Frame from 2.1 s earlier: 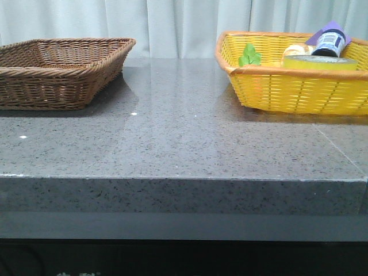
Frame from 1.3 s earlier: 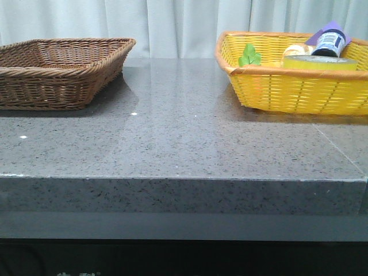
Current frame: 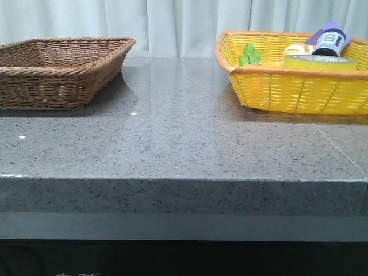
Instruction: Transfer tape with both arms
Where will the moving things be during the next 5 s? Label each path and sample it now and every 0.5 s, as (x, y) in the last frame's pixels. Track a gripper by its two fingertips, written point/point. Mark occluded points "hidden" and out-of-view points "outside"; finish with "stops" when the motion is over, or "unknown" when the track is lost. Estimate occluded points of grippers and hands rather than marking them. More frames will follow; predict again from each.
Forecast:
yellow tape roll: (320, 72) (320, 72) (320, 72) (320, 72) (320, 72) hidden hidden hidden (185, 29) (164, 112) (164, 122)
robot's right gripper: outside outside outside outside (336, 35)/outside (336, 71)/(353, 75) (349, 36)/(364, 40) outside (195, 20)/(212, 23) (183, 96)/(198, 96) (174, 82)/(197, 84)

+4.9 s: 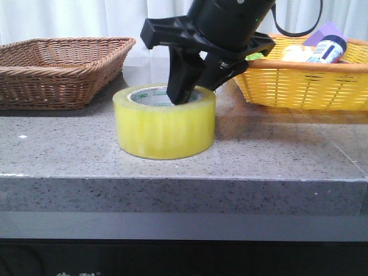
yellow tape roll: (164, 121) (162, 122) (162, 122) (162, 122) (162, 122) (162, 122) (162, 122) (160, 122) (157, 89) (148, 7) (54, 34)
robot's left gripper: outside outside outside outside outside outside (63, 73)/(100, 74) (120, 110)/(150, 112) (129, 104)/(141, 104) outside (2, 21)/(14, 19)
robot's right gripper: (177, 93)/(199, 93) outside outside outside stops

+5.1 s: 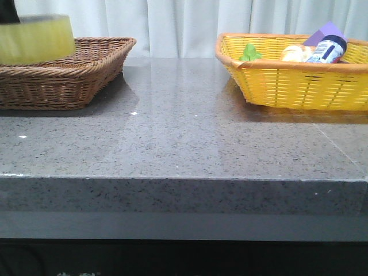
yellow tape roll: (33, 40) (43, 62) (45, 68) stops
robot's left gripper: (3, 35)/(14, 34) (14, 64)/(27, 63) outside/(15, 18) outside stops

